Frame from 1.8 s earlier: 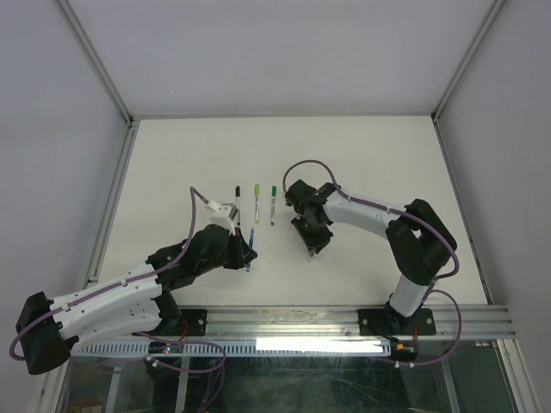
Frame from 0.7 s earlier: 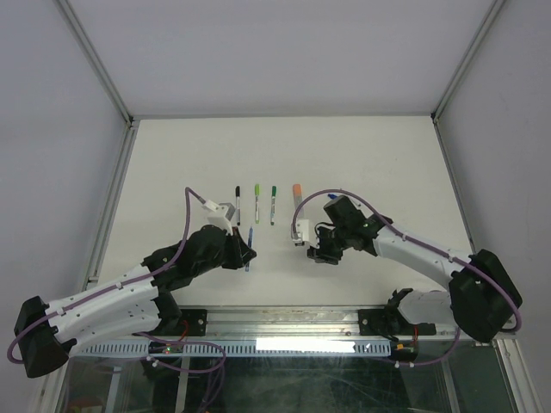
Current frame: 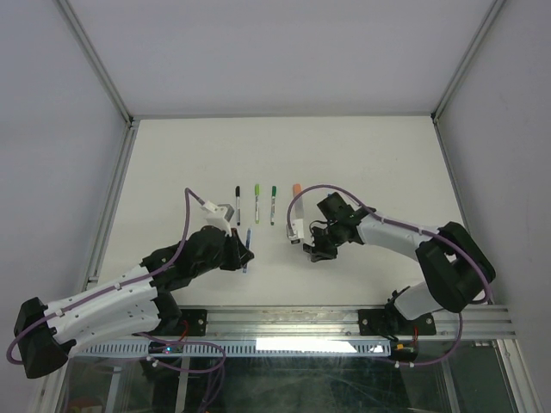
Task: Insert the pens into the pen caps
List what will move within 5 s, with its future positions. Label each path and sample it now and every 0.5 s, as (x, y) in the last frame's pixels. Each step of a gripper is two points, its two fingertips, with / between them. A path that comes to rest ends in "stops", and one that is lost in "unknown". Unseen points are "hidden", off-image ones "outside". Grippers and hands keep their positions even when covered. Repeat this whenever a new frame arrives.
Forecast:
blue pen: (246, 250) (239, 245) (232, 242) (226, 242) stops
robot's left gripper: (250, 254)/(252, 254) (242, 243)/(244, 243) (236, 245)/(238, 245) (230, 244)/(232, 244) stops
robot's right gripper: (312, 259)/(312, 257) (288, 251)/(289, 249) (288, 255)/(290, 254) (283, 257)/(286, 254) (272, 266)/(276, 264) (263, 272)/(269, 269) (266, 271)/(269, 270) (265, 268)/(268, 267) (256, 253)/(259, 251) (257, 252)/(258, 251) (271, 259)/(271, 258)

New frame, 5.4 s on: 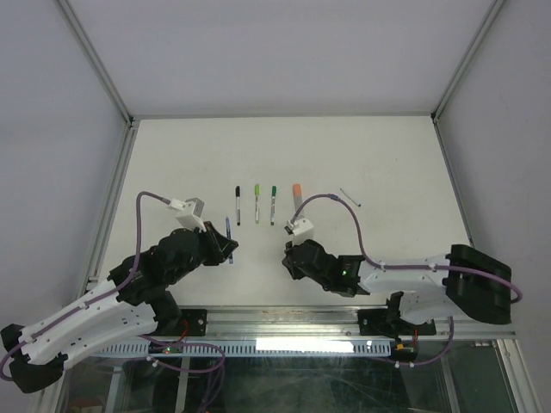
blue pen: (229, 239) (248, 239) (267, 238) (280, 228) (269, 229) (256, 232) (253, 232) (252, 233) stops
robot's left gripper: (234, 242)/(236, 242) (255, 243)/(257, 244) (272, 242)/(274, 242) (286, 231)/(287, 231) (281, 228)/(282, 228) (260, 235)/(262, 235) (257, 236)/(259, 236) stops
robot's right gripper: (285, 260)/(286, 260) (296, 237)/(297, 237) (290, 227)/(291, 227) (280, 227)/(280, 227) (286, 229)/(289, 228) (308, 242)/(318, 242) (337, 266)/(354, 275) (351, 270)/(368, 286) (352, 275)/(367, 291) (353, 279)/(357, 285) (332, 270)/(335, 271)

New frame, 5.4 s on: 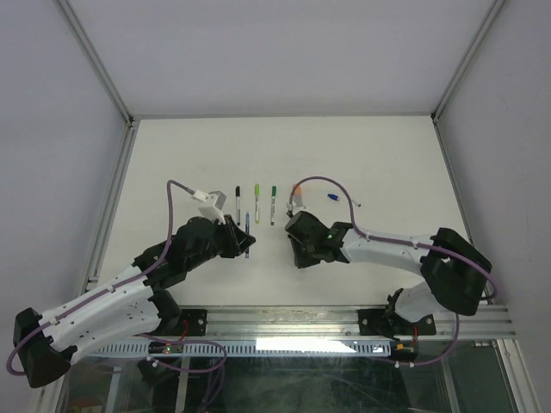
blue pen: (247, 234) (240, 229) (233, 225) (227, 220) (224, 218) (224, 217) (223, 217) (224, 217) (224, 218) (233, 219) (245, 221)
robot's left gripper: (251, 238)/(253, 237) (239, 237)/(241, 236) (229, 227)/(231, 227) (230, 224)/(232, 224) (227, 221)/(229, 221) (227, 221)/(229, 221) (227, 221)/(229, 221) (227, 221)/(229, 221) (228, 221)/(230, 221) (234, 225)/(236, 225) (254, 227)/(255, 227)
robot's right gripper: (297, 263)/(300, 262) (281, 264)/(287, 256) (290, 259)/(290, 242) (309, 271)/(299, 261) (307, 271)/(298, 265) (303, 270)/(301, 268) (286, 270)/(286, 268) (284, 267)/(285, 265) (290, 264)/(292, 263) (294, 255)/(297, 255) (282, 237)/(284, 237)

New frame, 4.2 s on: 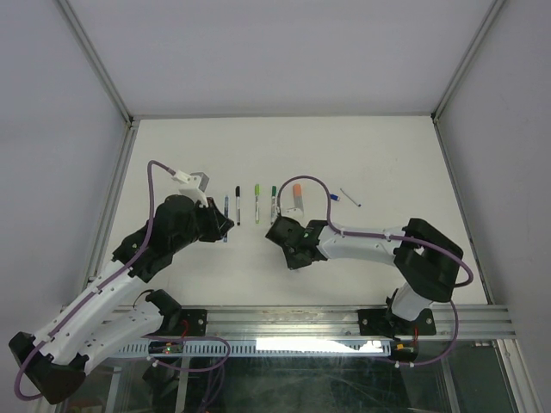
blue pen: (226, 218) (238, 220) (250, 222) (262, 224) (262, 223) (261, 223) (260, 223) (260, 224) (265, 224) stops
clear pen cap: (296, 269) hidden hidden hidden hidden hidden hidden hidden (254, 224) (255, 227) (254, 228)
robot's left gripper: (230, 222)/(232, 222) (239, 226)/(241, 227) (262, 228)/(264, 228) (268, 228)/(269, 229) (268, 229)/(269, 229) (267, 228)/(268, 228) (266, 228)/(268, 228) (265, 230)/(267, 230) (271, 229)/(272, 230) stops
robot's right gripper: (294, 263)/(296, 263) (293, 247)/(295, 247) (272, 227)/(273, 227) (249, 216)/(251, 215) (248, 215)/(250, 214) (246, 214)/(248, 213) (246, 219)/(248, 218) (245, 220)/(247, 219) (253, 226)/(254, 225) (255, 230)/(256, 228) (253, 234)/(254, 232)

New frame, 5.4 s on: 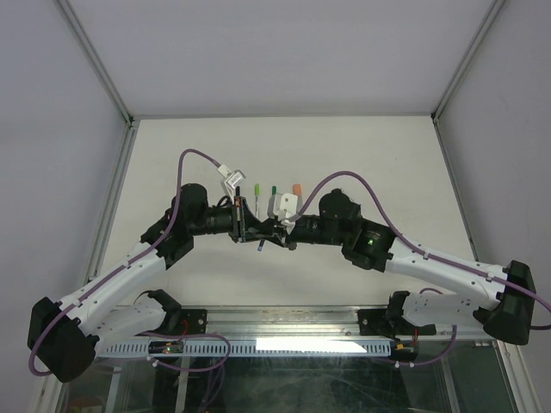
robot's right gripper: (252, 232)/(252, 230) (250, 234)/(251, 231) (249, 232)/(250, 229) (248, 233)/(249, 229) (248, 234)/(248, 229) (251, 232)/(251, 230) (258, 234)/(258, 231) (255, 235)/(255, 232) (259, 225)/(260, 222) stops

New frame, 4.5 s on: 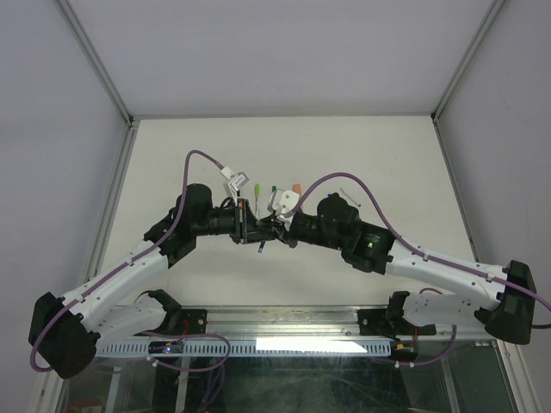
clear pen cap: hidden hidden hidden hidden hidden (268, 192) (274, 185) (278, 181) (277, 182) stops
robot's left gripper: (274, 235)/(275, 236) (273, 234)/(274, 234) (272, 235)/(273, 235) (272, 235)/(273, 235) (272, 235)/(273, 235) (270, 225)/(271, 226) (268, 225)/(269, 225) (270, 226)/(270, 227) stops
robot's right gripper: (258, 225)/(259, 222) (257, 222)/(258, 220) (256, 224)/(257, 220) (255, 222)/(256, 220) (263, 219)/(264, 217) (265, 197)/(266, 196) (274, 183)/(275, 182) (277, 178)/(279, 178) (276, 179)/(277, 179) (275, 180)/(276, 180) (273, 184)/(274, 184)

